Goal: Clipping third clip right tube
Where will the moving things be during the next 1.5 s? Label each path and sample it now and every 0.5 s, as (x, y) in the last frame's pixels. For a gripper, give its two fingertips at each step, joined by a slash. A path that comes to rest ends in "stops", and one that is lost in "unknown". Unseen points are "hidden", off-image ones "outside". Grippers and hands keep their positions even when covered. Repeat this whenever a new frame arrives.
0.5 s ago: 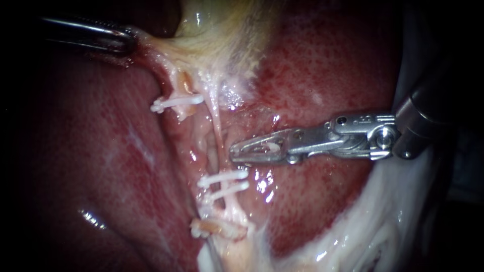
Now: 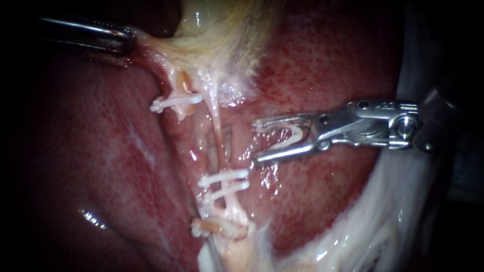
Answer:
white surgical clip: (278, 138) (255, 138) (228, 141) (221, 143)
right gripper: (253, 124)/(255, 161) (229, 123)/(231, 161) (201, 127)/(203, 163) (190, 132)/(195, 164)

